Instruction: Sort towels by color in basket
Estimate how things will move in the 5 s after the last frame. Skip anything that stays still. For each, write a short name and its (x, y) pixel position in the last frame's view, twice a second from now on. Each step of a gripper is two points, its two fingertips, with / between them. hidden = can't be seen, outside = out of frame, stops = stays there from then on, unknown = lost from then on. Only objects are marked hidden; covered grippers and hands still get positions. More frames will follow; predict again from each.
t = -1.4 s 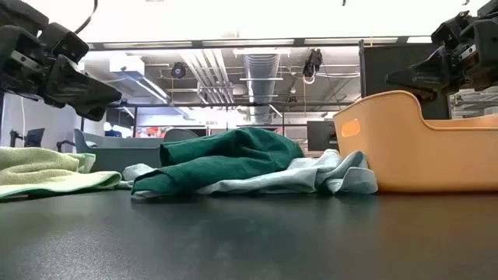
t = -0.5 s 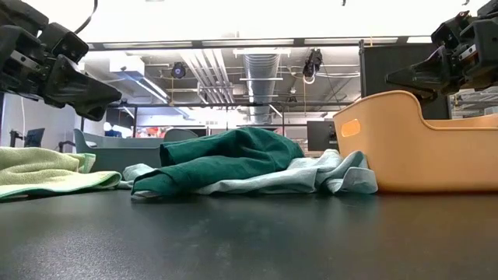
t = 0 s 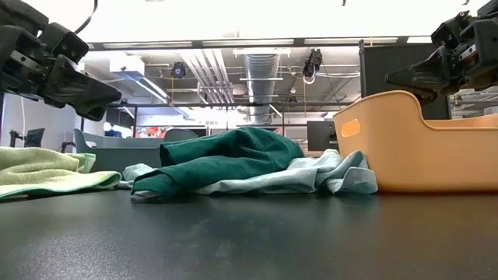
left gripper: (101, 120)/(121, 96) (101, 114)/(123, 85) (102, 108)/(125, 74) (95, 99)/(126, 66) (83, 87)/(126, 62) (74, 92)/(96, 81) (47, 115)/(51, 113) (22, 139)/(25, 137) (50, 155)/(42, 150) (29, 182)/(20, 177) (31, 177)/(25, 174)

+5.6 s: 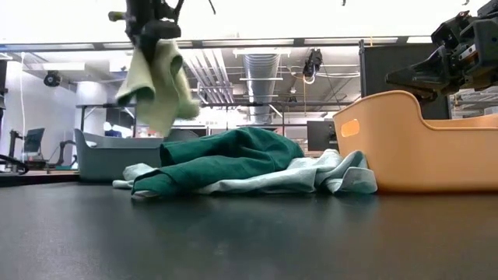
yellow-green towel: (157, 88) (154, 90) (137, 131) (151, 137) (152, 143) (141, 154) (140, 154) (140, 154) (140, 154) (140, 154) hidden
pale mint cloth: (175, 176) (175, 176) (175, 176) (175, 176) (175, 176) (175, 176) (175, 176) (175, 176) (175, 176) (171, 169) (162, 153)
left gripper: (150, 64)/(147, 62) (149, 68)/(146, 67) (143, 120)/(140, 118) (157, 135)/(154, 133) (155, 144)/(136, 141) (154, 155)/(138, 153) (156, 145)/(143, 142) (167, 93)/(158, 93) (152, 114)/(156, 111) (141, 143)/(144, 141) (142, 115)/(145, 114)

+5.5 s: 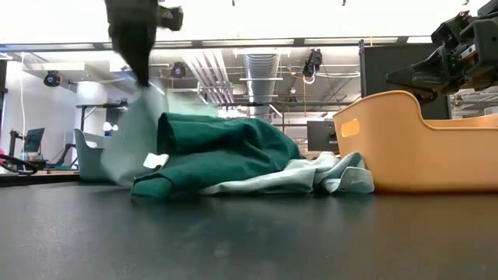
pale mint cloth: (153, 136) (127, 106) (102, 75) (124, 65) (153, 95) (136, 124) (129, 139) (128, 144) stops
left gripper: (142, 86)/(146, 86) outside outside outside (140, 23)/(143, 22) (123, 82)/(126, 81) (107, 123)/(110, 123) (103, 138)/(130, 135) (103, 143)/(150, 138) (105, 128)/(132, 129) (116, 138)/(137, 139)

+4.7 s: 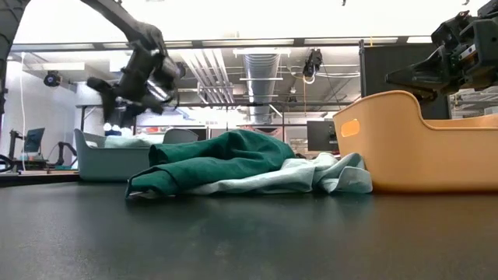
left gripper: (106, 122)/(124, 126) (123, 148)/(145, 148) (127, 128)/(144, 132) (130, 116)/(143, 122) outside outside (327, 33)/(343, 4) (348, 28)/(366, 0) (329, 0)/(338, 0) (300, 2)/(313, 0) (324, 10)/(327, 0)
right gripper: (386, 79)/(420, 100) (386, 79)/(420, 100) (386, 79)/(420, 100) (386, 79)/(420, 100) (386, 79)/(420, 100) (385, 74)/(417, 96) (386, 58)/(412, 87) (392, 18)/(408, 69) (382, 16)/(402, 58) outside outside

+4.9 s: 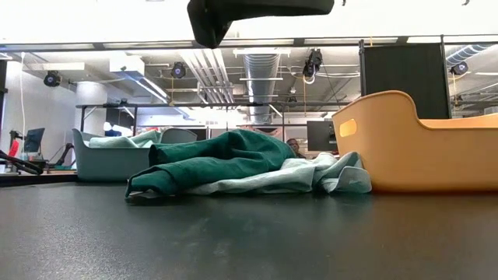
yellow-green towel with tag: hidden hidden hidden (377, 71) (375, 73) (372, 76) (316, 68) (246, 57) (166, 62) (134, 97) (122, 137)
left gripper: (332, 9)/(335, 0) (291, 14)/(296, 0) (296, 6)/(300, 0) (303, 0)/(307, 0) (321, 0)/(325, 0) (339, 0)/(343, 0) outside outside outside (126, 73)/(132, 74) (122, 135)/(127, 135)
right gripper: outside outside outside outside outside outside outside outside outside (388, 12)/(389, 9) (341, 19)/(339, 14)

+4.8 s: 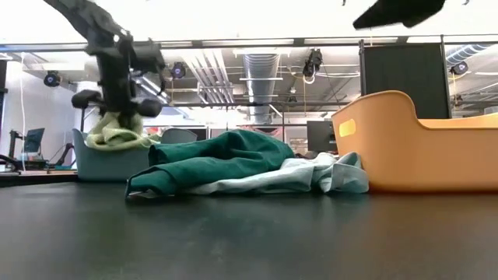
yellow-green towel with tag: (121, 135) (123, 140) (121, 148) (116, 134) (120, 127) (120, 128) (118, 128) (116, 128) (118, 138) (117, 144) (116, 143)
left gripper: (122, 129)/(127, 130) (123, 143)/(128, 144) (125, 157)/(131, 158) (118, 137)/(124, 138) (125, 129)/(130, 131) (124, 131)/(129, 134) (115, 122)/(126, 127) (104, 110)/(122, 117) (109, 130)/(118, 133) (109, 150)/(115, 151) (132, 107)/(144, 103)
right gripper: (355, 27)/(354, 23) (320, 6)/(317, 1) (305, 26)/(304, 9) (305, 21)/(304, 7) (311, 31)/(311, 19) (316, 45)/(314, 39) (318, 50)/(319, 40) (319, 53)/(325, 37) (319, 54)/(326, 37) (327, 62)/(326, 55) (334, 41)/(332, 36)

